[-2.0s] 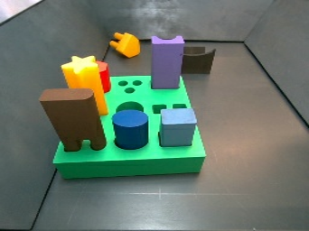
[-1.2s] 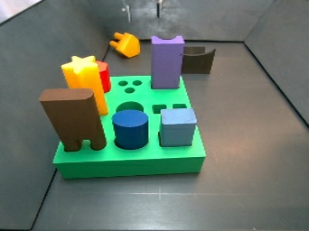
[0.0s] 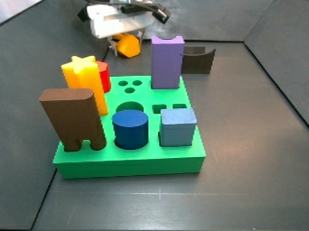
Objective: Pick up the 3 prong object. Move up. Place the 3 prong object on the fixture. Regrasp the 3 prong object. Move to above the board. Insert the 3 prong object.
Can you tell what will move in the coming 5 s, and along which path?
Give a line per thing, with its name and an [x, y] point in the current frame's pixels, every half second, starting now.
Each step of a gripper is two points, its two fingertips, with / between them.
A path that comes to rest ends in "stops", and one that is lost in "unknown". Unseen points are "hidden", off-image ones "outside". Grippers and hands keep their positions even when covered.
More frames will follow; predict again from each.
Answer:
orange three-prong block: [126, 45] [126, 45] [126, 45] [126, 45] [126, 45] [126, 39] [126, 30] hidden hidden hidden hidden
gripper: [139, 49]/[118, 55] [139, 52]/[118, 59] [139, 53]/[118, 59] [132, 54]/[123, 57] [132, 55]/[123, 57] [134, 52]/[124, 55] [132, 40]/[123, 42] [132, 27]/[122, 29] [131, 9]/[120, 11] outside outside

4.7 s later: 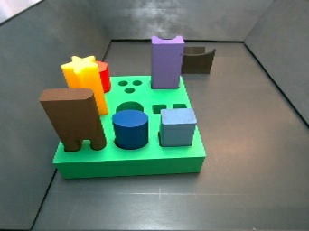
orange three-prong block: hidden hidden hidden hidden [190, 0] [195, 5] [193, 22] [193, 38] [194, 41] stops
gripper: outside outside outside outside [198, 6]/[183, 7] [205, 8]/[190, 8] [201, 33]/[187, 32] [200, 52]/[187, 51] [200, 53]/[187, 52] [211, 41]/[181, 40] [216, 15]/[183, 14]

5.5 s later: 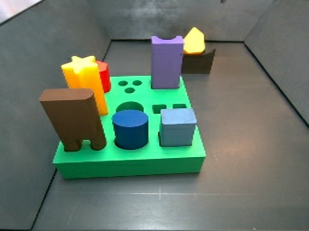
gripper: [222, 2]/outside [221, 3]/outside [220, 3]/outside outside outside outside outside [207, 17]/[176, 15] [204, 37]/[175, 36] [203, 51]/[175, 51] [198, 52]/[181, 52]

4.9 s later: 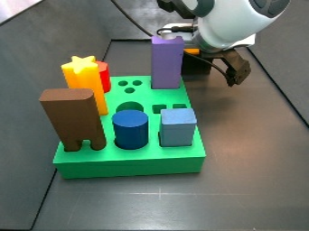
orange three-prong block: [190, 43] [195, 36] [202, 14] [203, 1] hidden hidden hidden hidden hidden hidden [134, 7]
gripper: [203, 52]/[176, 52] [201, 41]/[188, 42] [207, 19]/[193, 21] outside outside outside outside outside outside outside outside

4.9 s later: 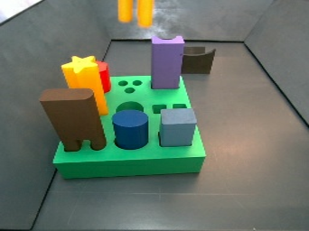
orange three-prong block: [136, 4] [128, 19] [125, 36] [125, 47] [124, 53] [123, 57] [126, 57] [126, 59] [126, 60] stops
gripper: outside [136, 10]/[114, 4] [134, 37]/[117, 31] [132, 49]/[118, 43] [130, 52]/[119, 45] [125, 59]/[113, 53] [130, 57]/[118, 52] [131, 58]/[119, 53] [131, 61]/[119, 55] stops

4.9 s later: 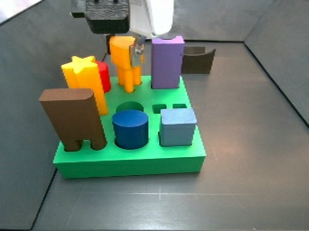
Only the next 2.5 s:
orange three-prong block: [127, 61] [127, 64] [127, 66] [127, 67] [127, 69] [127, 71]
gripper: [131, 63]/[119, 57] [130, 66]/[118, 61] [130, 71]/[119, 65] [131, 72]/[119, 67] [131, 74]/[120, 68] [131, 79]/[120, 74]

